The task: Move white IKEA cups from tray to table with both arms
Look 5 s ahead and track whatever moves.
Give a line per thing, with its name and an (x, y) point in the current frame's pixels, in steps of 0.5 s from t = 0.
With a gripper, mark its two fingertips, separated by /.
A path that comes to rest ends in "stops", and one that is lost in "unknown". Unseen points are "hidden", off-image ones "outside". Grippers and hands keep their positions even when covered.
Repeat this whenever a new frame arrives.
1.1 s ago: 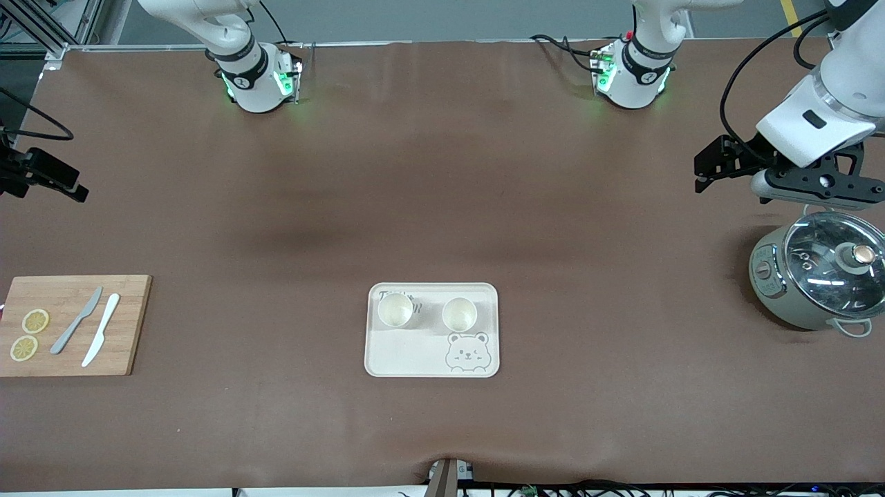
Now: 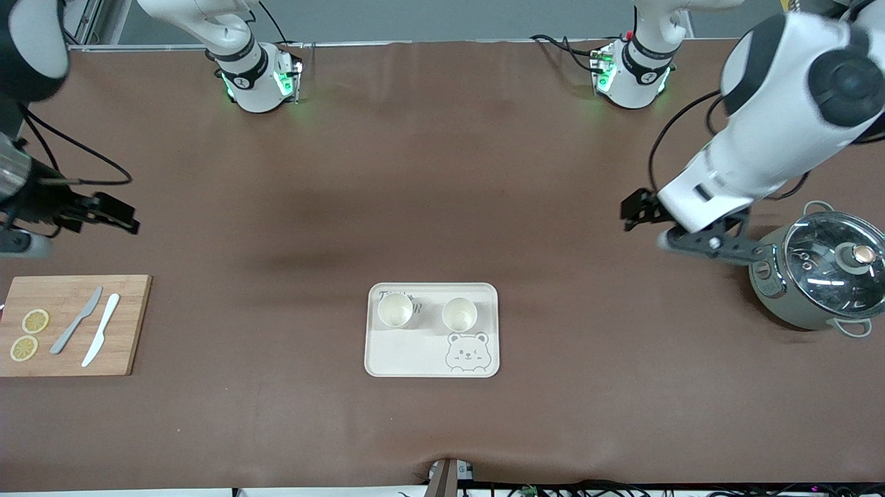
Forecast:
white cup: (396, 309) (396, 309) (396, 309) (396, 309) (396, 309) (396, 309) (395, 312) (393, 317) (378, 327) (322, 352) (261, 363)
white cup: (459, 315) (459, 315) (459, 315) (459, 315) (459, 315) (459, 315) (467, 315) (484, 315) (525, 308) (604, 279) (613, 257)
robot's left gripper: (626, 228)/(679, 237) (542, 288)/(588, 293) (489, 316)/(532, 317) (477, 328)/(518, 330) (464, 325)/(504, 326) (458, 322)/(496, 322) (467, 325)/(484, 322) (475, 325)/(477, 325) (542, 316)/(544, 316) (633, 289)/(634, 289) (622, 263)/(624, 263)
robot's right gripper: (86, 229)/(138, 230) (182, 272)/(228, 272) (268, 292)/(309, 299) (299, 307)/(335, 315) (339, 305)/(375, 311) (354, 307)/(390, 312) (372, 306)/(396, 309) (383, 310)/(384, 310) (365, 327)/(366, 327) (311, 352)/(312, 352) (244, 368)/(245, 368)

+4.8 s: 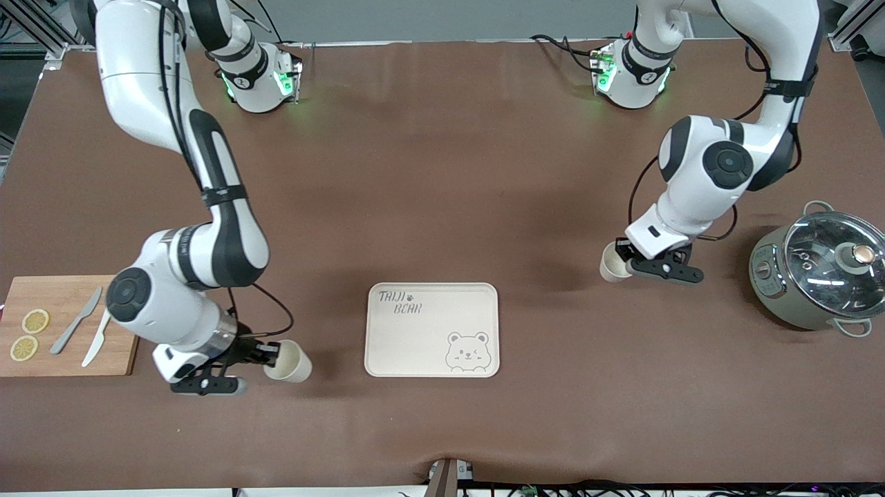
white cup: (288, 362) (224, 366) (211, 353) (201, 342) stops
white cup: (617, 261) (607, 251) (600, 253) stops
robot's left gripper: (631, 270)/(633, 270) (620, 258)/(622, 258) (611, 258)/(612, 259) (603, 262)/(607, 262) (591, 259)/(620, 265) (595, 243)/(633, 251) (623, 251)/(667, 256) (679, 260)/(731, 266) (752, 219)/(812, 227) (736, 198)/(797, 209) (724, 193)/(785, 202)
robot's right gripper: (273, 363)/(274, 363) (203, 370)/(205, 370) (174, 358)/(175, 358) (183, 348)/(185, 347) (165, 350)/(192, 344) (128, 357)/(169, 350) (83, 315)/(129, 314) (46, 271)/(97, 268) (28, 228)/(80, 227) (39, 201)/(93, 200) (35, 207)/(93, 207)

